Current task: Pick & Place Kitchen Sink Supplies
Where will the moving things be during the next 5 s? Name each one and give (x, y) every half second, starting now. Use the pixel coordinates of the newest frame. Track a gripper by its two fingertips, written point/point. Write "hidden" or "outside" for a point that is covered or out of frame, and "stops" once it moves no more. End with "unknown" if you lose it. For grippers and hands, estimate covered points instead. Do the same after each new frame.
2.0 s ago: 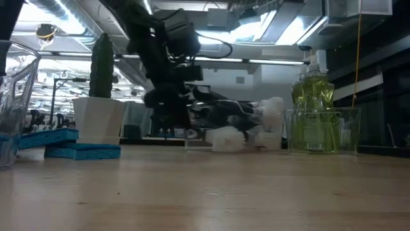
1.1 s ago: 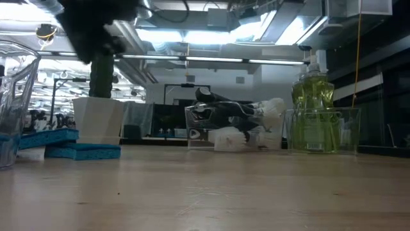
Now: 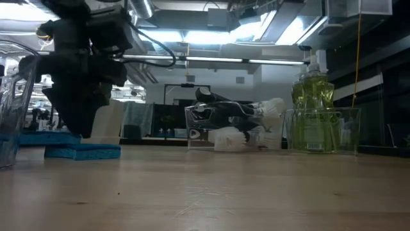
blue sponge: (46, 138) (28, 137) (52, 106) (78, 54) hidden hidden hidden hidden hidden hidden hidden
blue sponge: (83, 151) (60, 153) (63, 153) (63, 153) (63, 153) (63, 153) (63, 153) (63, 153) (62, 153) (60, 153) (58, 153)
robot's left gripper: (89, 138)/(79, 135) (61, 143)/(59, 143) (100, 110)/(100, 110) (127, 11)/(127, 10) outside outside (40, 28)/(15, 7) (99, 75)/(84, 69) (91, 126)/(71, 122) (80, 150)/(58, 147) (83, 142)/(69, 138)

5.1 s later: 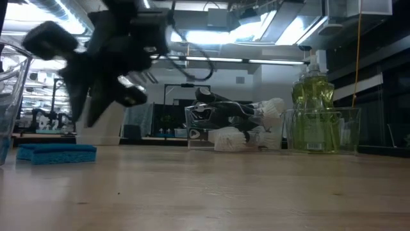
blue sponge: (57, 153) (57, 153) (57, 153) (57, 153) (56, 153) (84, 123) (130, 71) hidden hidden hidden hidden
robot's left gripper: (89, 128)/(77, 123) (101, 132)/(92, 128) (83, 136)/(75, 132) (69, 136)/(65, 134) (47, 157)/(48, 156) (56, 155)/(56, 155) (113, 78)/(114, 78) outside outside outside outside

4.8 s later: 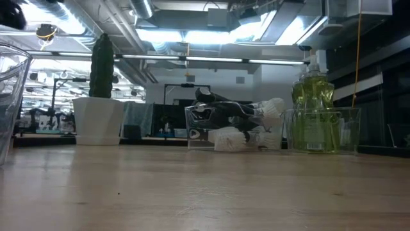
blue sponge: hidden hidden (22, 109) (88, 116) stops
blue sponge: hidden hidden (26, 95) (92, 106) stops
large clear plastic bin: (9, 104) (9, 104) (46, 118) (89, 119) stops
blue sponge: hidden hidden (78, 118) (134, 124) stops
blue sponge: hidden hidden (62, 134) (126, 135) stops
blue sponge: hidden hidden (54, 146) (120, 144) stops
robot's left gripper: outside outside (115, 108)/(115, 108) (162, 88)/(162, 88) (183, 34)/(183, 34) (191, 21)/(191, 21) (199, 9)/(199, 9) outside outside outside outside
robot's right gripper: outside outside outside outside outside outside outside outside outside/(366, 5) (397, 10)/(362, 23) (388, 29)/(357, 38)

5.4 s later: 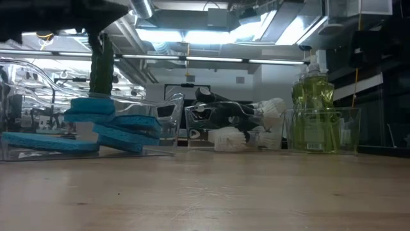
robot's left gripper: (129, 9)/(129, 8) (118, 44)/(118, 44) (113, 62)/(113, 62) stops

